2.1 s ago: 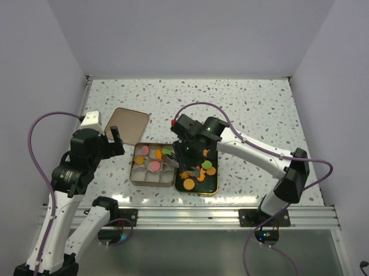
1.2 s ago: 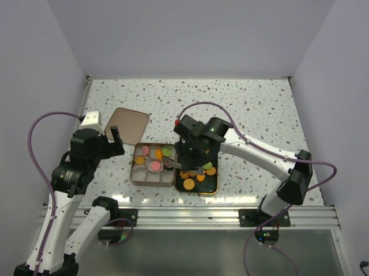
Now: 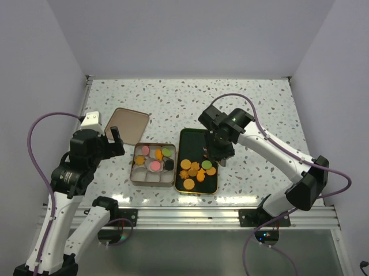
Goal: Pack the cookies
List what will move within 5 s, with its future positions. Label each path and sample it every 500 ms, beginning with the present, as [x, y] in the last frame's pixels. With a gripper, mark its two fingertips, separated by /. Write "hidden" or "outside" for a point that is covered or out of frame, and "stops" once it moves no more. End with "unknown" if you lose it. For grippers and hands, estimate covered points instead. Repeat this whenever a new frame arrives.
metal tongs: [214, 152] [216, 156] [216, 162] [216, 167] [218, 170] [210, 169] [181, 159] [159, 167] [149, 175] [147, 173] [181, 151]
black round cookie: hidden hidden hidden hidden hidden hidden [160, 148] [147, 163] [137, 174] [140, 177] [140, 177]
robot's right gripper: [212, 161]/[222, 159] [215, 164]/[225, 162] [214, 166]/[223, 164] [214, 172]/[222, 170] [215, 174]/[226, 173] [217, 175]/[225, 174] [190, 154]/[198, 152] [157, 183]/[164, 179] [149, 182]/[157, 178] [147, 179]/[158, 174] [179, 157]/[191, 154]

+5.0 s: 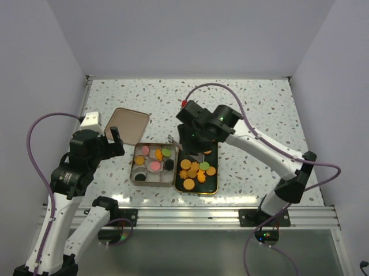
metal tongs: [184, 149] [205, 148] [212, 151] [210, 154] [212, 160] [212, 157] [188, 153] [169, 173] [165, 178] [164, 178] [172, 170]
orange round cookie: [207, 150] hidden hidden hidden hidden hidden [174, 142] [157, 166] [155, 172] hidden [155, 178]
robot's left gripper: [99, 144]/[122, 141] [100, 144]/[123, 141] [100, 144]/[123, 141] [92, 145]/[116, 139] [90, 145]/[114, 139] [91, 144]/[114, 138] [92, 142]/[116, 137] stops
robot's right gripper: [184, 155]/[196, 152] [206, 158]/[217, 155] [209, 161]/[220, 159] [207, 161]/[217, 158] [209, 164]/[219, 162] [210, 164]/[217, 162] [194, 150]/[201, 149] [172, 178]/[178, 175] [167, 184]/[174, 180] [165, 185]/[174, 180] [167, 175]/[177, 170]

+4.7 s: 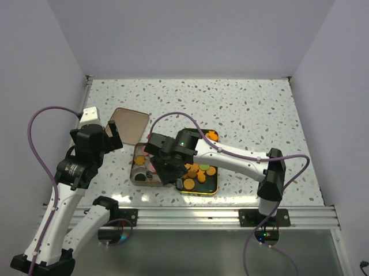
metal tongs: [163, 178] [178, 165] [201, 173] [204, 177] [203, 180] [200, 177] [193, 168] [192, 165] [194, 170] [193, 173] [192, 175]
orange round cookie: [192, 173] [192, 173] [192, 173] [192, 173] [191, 173] [187, 169] [179, 162] [181, 167] stops
robot's right gripper: [165, 184]/[175, 179] [177, 168]/[187, 164] [202, 179]/[212, 175] [205, 184]/[214, 181] [203, 186]/[210, 184] [203, 184]/[208, 182] [194, 172]/[198, 171] [192, 170]/[196, 168] [194, 176]/[203, 173] [193, 179]/[202, 175] [191, 181]/[200, 177]

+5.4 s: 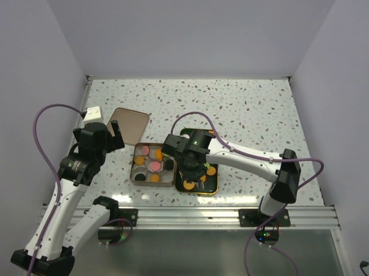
metal tongs: [191, 177] [187, 174] [176, 174] [178, 180] [179, 181] [176, 172] [220, 146] [241, 151] [243, 166] stops
orange round cookie: hidden hidden [162, 163] hidden [168, 175] stops
robot's right gripper: [191, 181]/[197, 178] [187, 169]/[192, 166] [177, 175]/[182, 172] [180, 186]/[185, 183] [180, 190]/[187, 186] [179, 185]/[186, 180] [213, 141]/[222, 141] [236, 151]/[245, 153] [235, 169]/[248, 174] [234, 168]/[252, 174] [227, 138]/[246, 144]

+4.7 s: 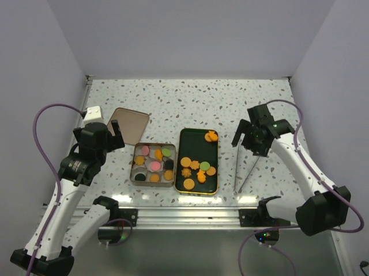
tan square tin lid: [127, 126] [127, 126] [127, 126] [126, 126] [122, 128] [120, 117] [139, 99] [154, 90] [156, 86] [160, 92] [168, 101]
robot's left gripper: [94, 140]/[118, 135] [113, 127]/[135, 127] [130, 121]/[147, 124] [133, 129]/[144, 130] [141, 129]/[141, 129] [137, 114]/[137, 114] [150, 99]/[150, 99] [149, 83]/[149, 83] [145, 84]/[145, 84] [139, 86]/[139, 86] [145, 102]/[138, 100]
robot's right gripper: [234, 146]/[253, 154] [214, 142]/[232, 145] [214, 146]/[233, 148] [217, 147]/[236, 149] [217, 148]/[237, 149] [213, 147]/[231, 148] [185, 116]/[193, 125] [176, 86]/[172, 98] [168, 79]/[160, 91] [171, 88]/[167, 92] [179, 93]/[178, 93]

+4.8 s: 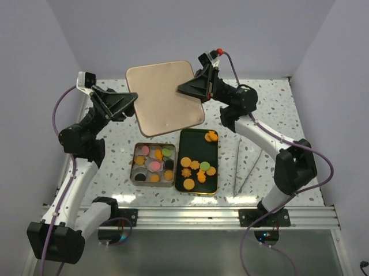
tan square tin lid: [165, 98] [172, 104] [191, 134] [199, 135] [202, 134] [204, 133] [189, 124] [172, 125] [158, 134] [155, 141] [156, 145]
square cookie tin with paper cups: [153, 164] [153, 164] [153, 164] [153, 164] [153, 163] [153, 157] [155, 152] stops
black round cookie: [169, 164] [169, 164] [169, 164] [169, 164] [169, 162] [167, 153] [168, 147] hidden hidden hidden hidden
black round cookie: [140, 177] [140, 177] [140, 177] [140, 177] [141, 176] [143, 171] [145, 166] [145, 164] [145, 164] [145, 164] hidden
orange round cookie: [155, 178] [155, 178] [155, 178] [155, 178] [155, 176] [157, 169] [159, 163] [160, 161] [160, 161] [160, 161] hidden
orange round cookie: [168, 175] [168, 175] [168, 175] [168, 175] [169, 173] [170, 165] [172, 159] stops
robot's left gripper: [143, 95]/[136, 93] [143, 106]/[144, 99] [126, 158]/[136, 151] [122, 161]/[130, 158] [127, 159]/[134, 157] [132, 159]/[133, 159] [133, 150]/[139, 148] [120, 141]/[138, 133] [124, 158]/[139, 148] [124, 154]/[138, 143] [130, 161]/[142, 151]
robot's right gripper: [177, 88]/[175, 90] [180, 95]/[180, 96] [193, 127]/[194, 128] [199, 126]/[200, 126] [201, 126]/[203, 127] [204, 125]/[205, 125] [192, 116]/[193, 117] [173, 117]/[173, 118] [162, 127]/[162, 129] [158, 133]/[158, 134] [160, 138]/[160, 139]

